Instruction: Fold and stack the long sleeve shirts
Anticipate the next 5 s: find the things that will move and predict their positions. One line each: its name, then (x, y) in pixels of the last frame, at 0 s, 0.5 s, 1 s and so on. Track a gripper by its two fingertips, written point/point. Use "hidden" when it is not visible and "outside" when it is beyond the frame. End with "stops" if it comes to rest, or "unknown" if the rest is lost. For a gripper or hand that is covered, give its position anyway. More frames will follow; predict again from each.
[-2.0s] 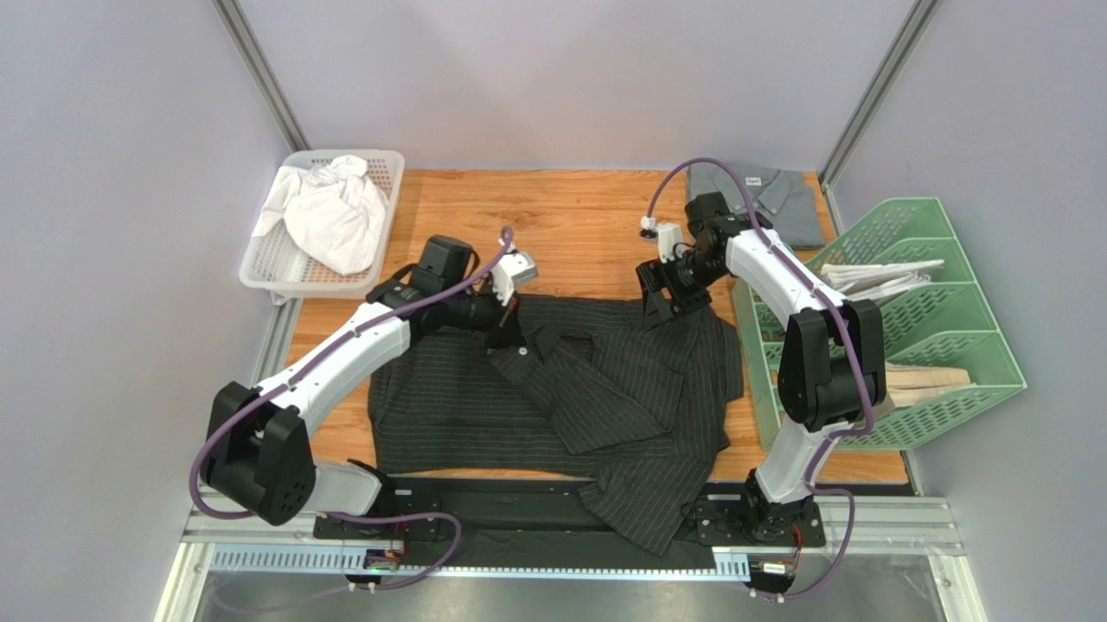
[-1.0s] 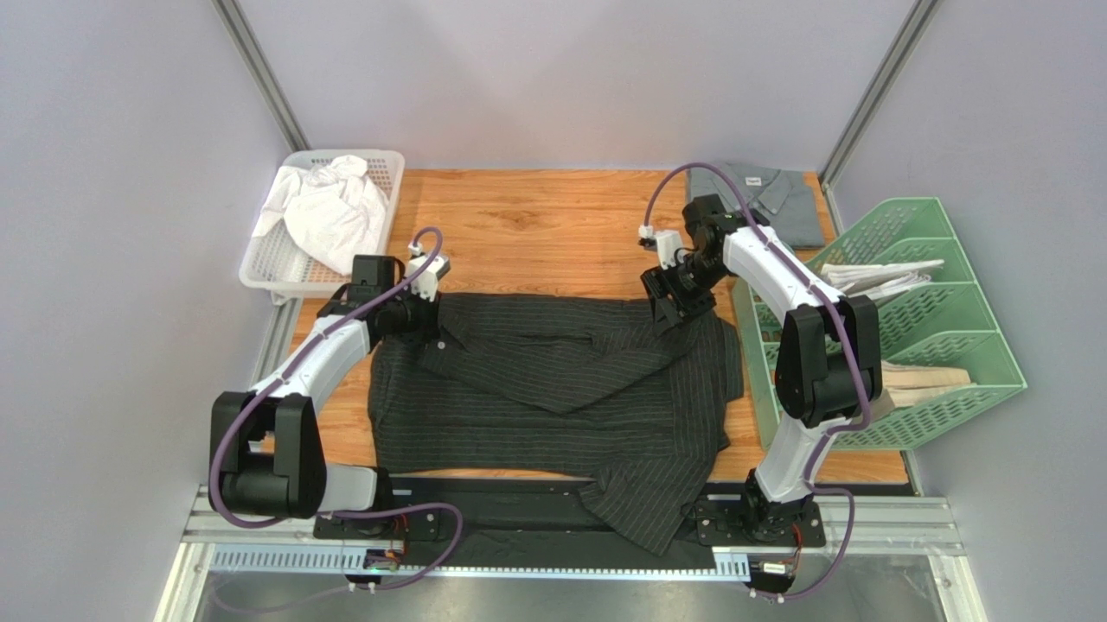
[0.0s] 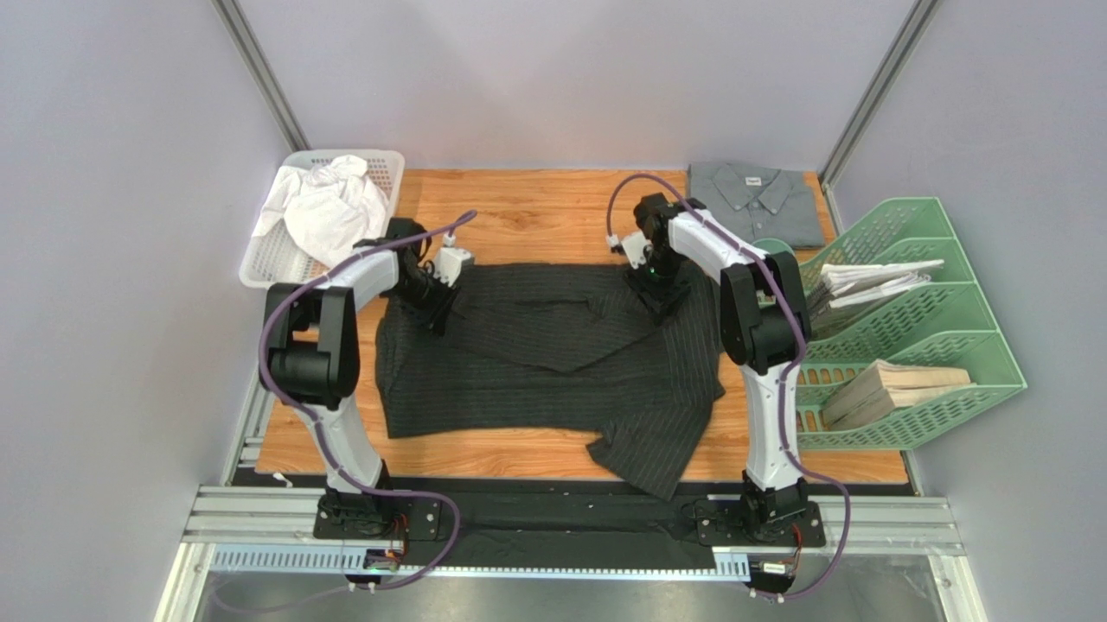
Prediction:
dark pinstriped long sleeve shirt: (560, 359) (559, 332) (558, 329) (557, 330) (557, 330) (556, 326) (554, 313) stops
robot's left gripper: (436, 329)/(443, 334) (436, 318)/(450, 339) (427, 386)/(435, 407) (412, 407)/(414, 422) (397, 413)/(397, 415) (395, 393)/(395, 393) (400, 335)/(400, 335) (403, 320)/(403, 320) (408, 294)/(418, 313) (428, 318)/(439, 337) (429, 323)/(439, 341)
robot's right gripper: (659, 324)/(671, 316) (670, 354)/(689, 322) (666, 477)/(660, 443) (658, 435)/(658, 435) (666, 421)/(666, 421) (684, 401)/(684, 401) (685, 321)/(685, 321) (666, 288)/(669, 281) (698, 317)/(709, 305) (667, 377)/(678, 357) (660, 351)/(660, 351)

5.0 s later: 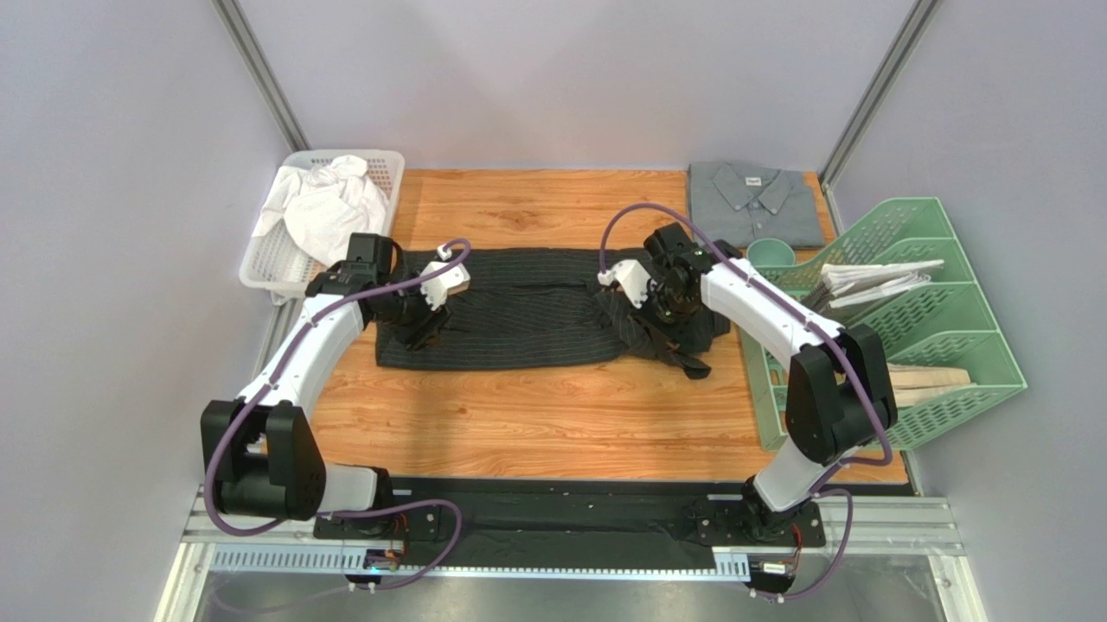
dark pinstriped long sleeve shirt: (553, 308) (553, 311) (553, 311) (553, 308) (555, 304) (555, 304) (553, 307) (553, 308) (553, 308) (555, 325) (555, 337)
robot's left gripper: (429, 323)/(439, 341) (429, 323)/(439, 341) (431, 329)/(440, 347) (432, 327)/(442, 344) (434, 319)/(446, 334) (433, 317)/(445, 332) (435, 320)/(448, 333) (434, 332)/(446, 345) (429, 333)/(441, 347) (422, 358)/(430, 370) (426, 328)/(444, 360)
robot's right gripper: (660, 351)/(660, 351) (653, 367)/(660, 359) (646, 368)/(646, 368) (619, 257)/(619, 257) (606, 221)/(606, 221) (596, 212)/(596, 212) (567, 223)/(573, 214) (672, 317)/(677, 314) (673, 341)/(675, 340) (678, 381)/(682, 379) (634, 322)/(653, 307)

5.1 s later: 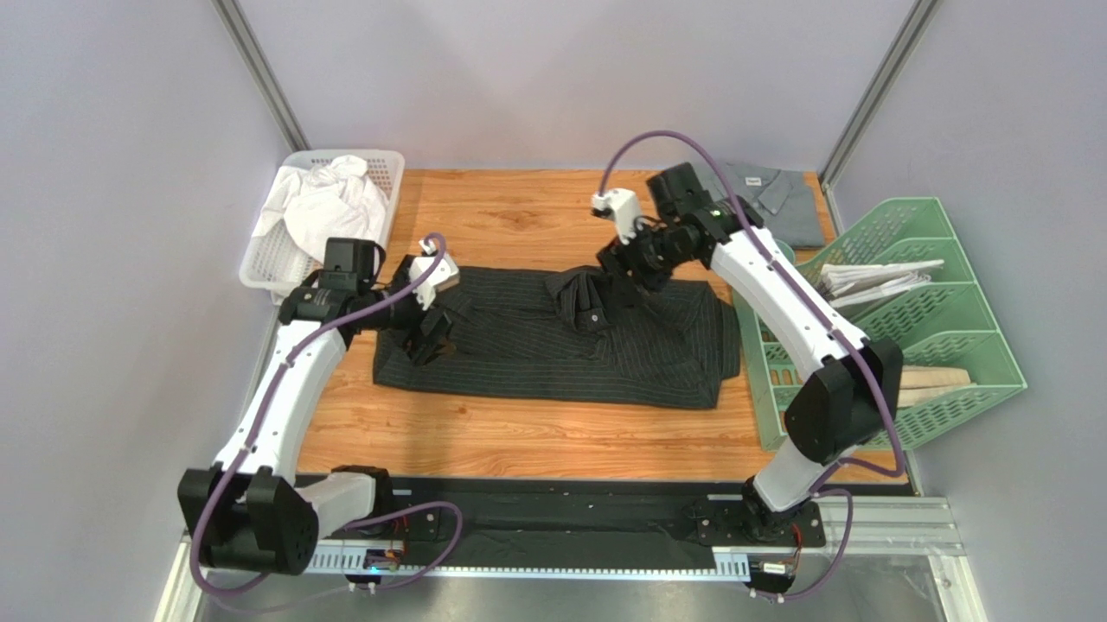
robot's left gripper: (432, 311)/(454, 348) (431, 287)/(462, 320) (399, 284)/(440, 308) (419, 278)/(454, 303) (437, 282)/(466, 307) (441, 280)/(469, 304) (441, 281)/(469, 307) (440, 281)/(469, 307) (438, 279)/(467, 305) (454, 263)/(477, 292) (471, 266)/(491, 295)
robot's right gripper: (613, 306)/(632, 285) (560, 314)/(565, 279) (564, 302)/(564, 301) (592, 259)/(592, 259) (662, 344)/(676, 335) (640, 325)/(655, 311) (667, 362)/(667, 362) (655, 348)/(675, 338) (654, 345)/(655, 345) (637, 296)/(637, 296) (660, 349)/(664, 347)

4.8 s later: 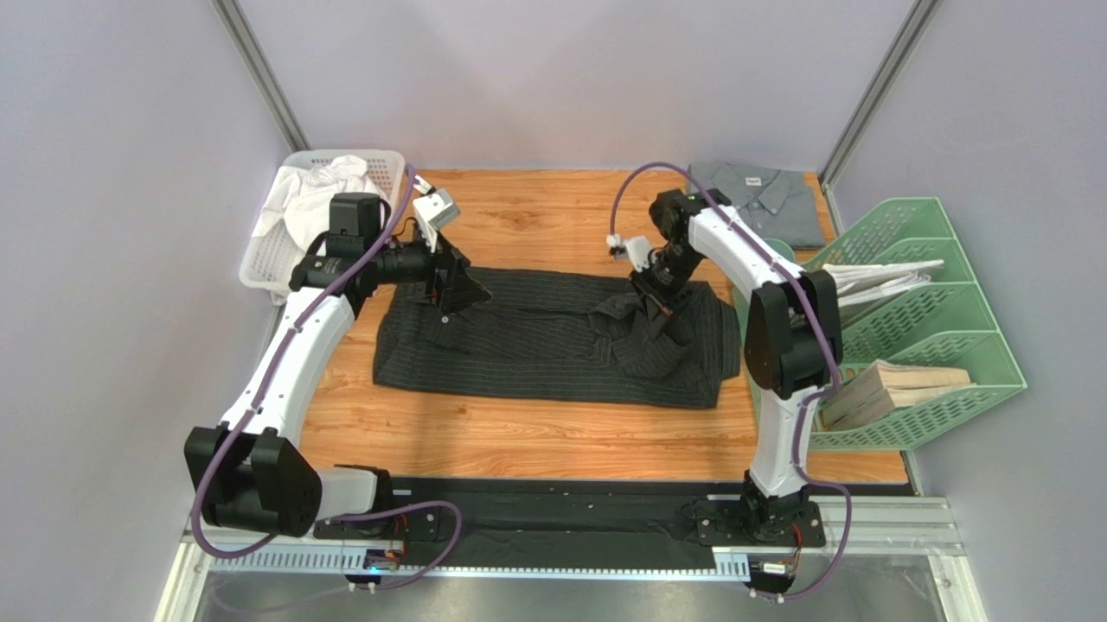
robot's left gripper: (472, 265)/(491, 294) (469, 270)/(489, 299) (467, 277)/(488, 306) (465, 281)/(487, 309) (465, 283)/(486, 312) (465, 283)/(486, 312) (465, 280)/(486, 309) (467, 267)/(487, 300) (458, 229)/(484, 265) (437, 236)/(473, 253) (393, 295)/(434, 291)
robot's right gripper: (656, 335)/(656, 335) (663, 353)/(670, 347) (660, 352)/(669, 345) (650, 336)/(664, 325) (638, 337)/(651, 325) (658, 344)/(674, 327) (658, 344)/(658, 344) (630, 259)/(630, 259) (608, 195)/(608, 195) (555, 273)/(555, 273) (517, 295)/(517, 295)

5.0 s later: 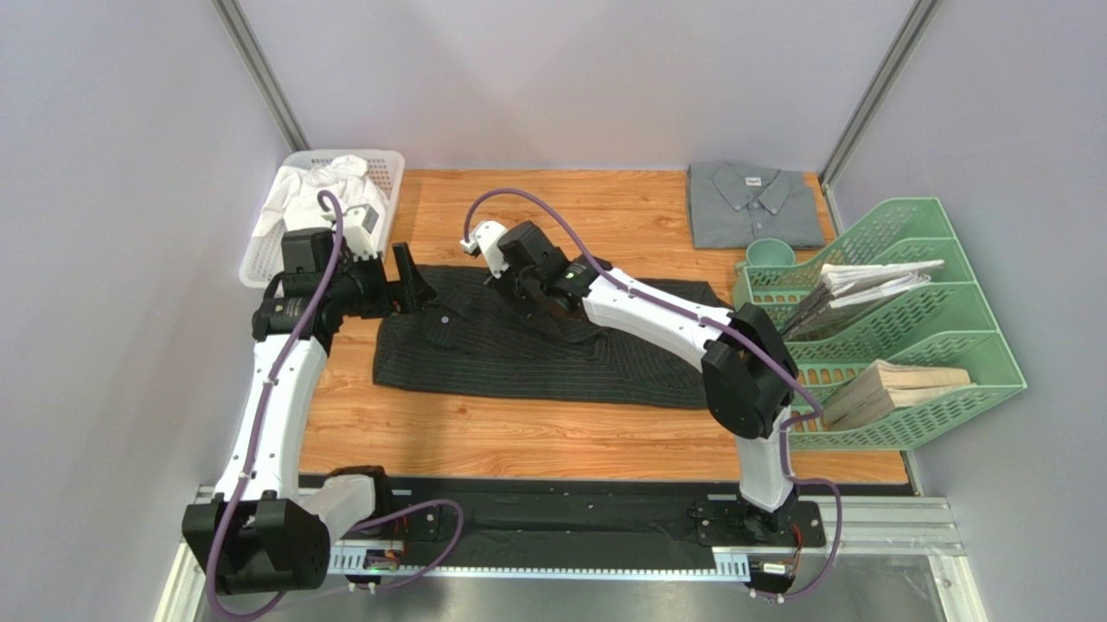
dark pinstriped long sleeve shirt: (555, 337) (555, 337) (555, 337) (555, 337) (526, 331) (508, 321) (510, 318) (549, 327) (567, 330) (568, 329) (577, 323)
robot's left gripper: (392, 297)/(433, 292) (374, 302)/(417, 295) (399, 294)/(431, 305) (445, 284)/(459, 300) (416, 348)/(424, 359) (470, 386)/(476, 399) (466, 355)/(470, 369) (553, 392)/(553, 394) (573, 348)/(575, 363) (496, 344)/(510, 369) (487, 300)/(506, 343)
robot's right gripper: (514, 295)/(514, 295) (468, 292)/(471, 288) (525, 310)/(538, 294) (632, 350)/(638, 346) (626, 333)/(629, 331) (608, 248)/(611, 244) (621, 245)/(629, 239) (665, 263)/(673, 261) (629, 284)/(635, 282) (615, 312)/(621, 308) (621, 295)/(640, 279)

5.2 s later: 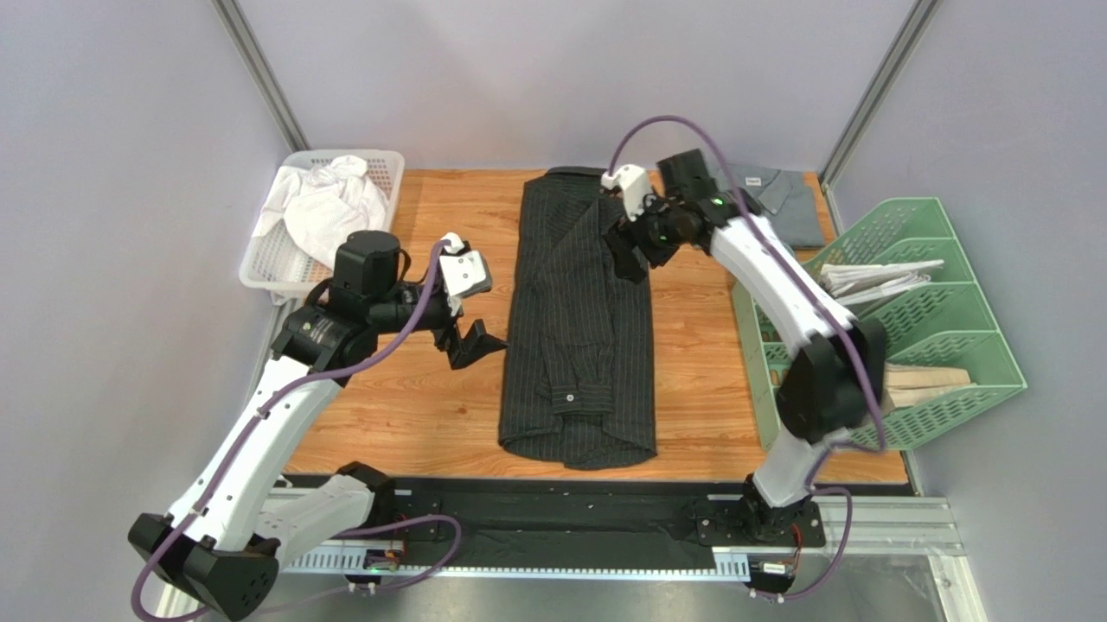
dark pinstriped long sleeve shirt: (579, 321) (579, 321) (579, 319) (579, 314) (577, 315) (574, 311) (574, 288) stops
robot's left gripper: (493, 292)/(509, 341) (518, 379)/(511, 431) (530, 414)/(513, 459) (539, 412)/(531, 430) (538, 424)/(538, 424) (530, 420)/(530, 420) (533, 335)/(533, 335) (535, 321)/(535, 321) (533, 303)/(533, 303) (504, 259)/(517, 288) (540, 300)/(545, 321)
robot's right gripper: (618, 276)/(644, 249) (598, 374)/(600, 322) (629, 466)/(612, 417) (607, 422)/(599, 395) (615, 423)/(615, 423) (614, 410)/(614, 410) (610, 326)/(610, 326) (612, 315)/(612, 315) (607, 299)/(607, 297) (623, 263)/(634, 236) (616, 304)/(620, 300)

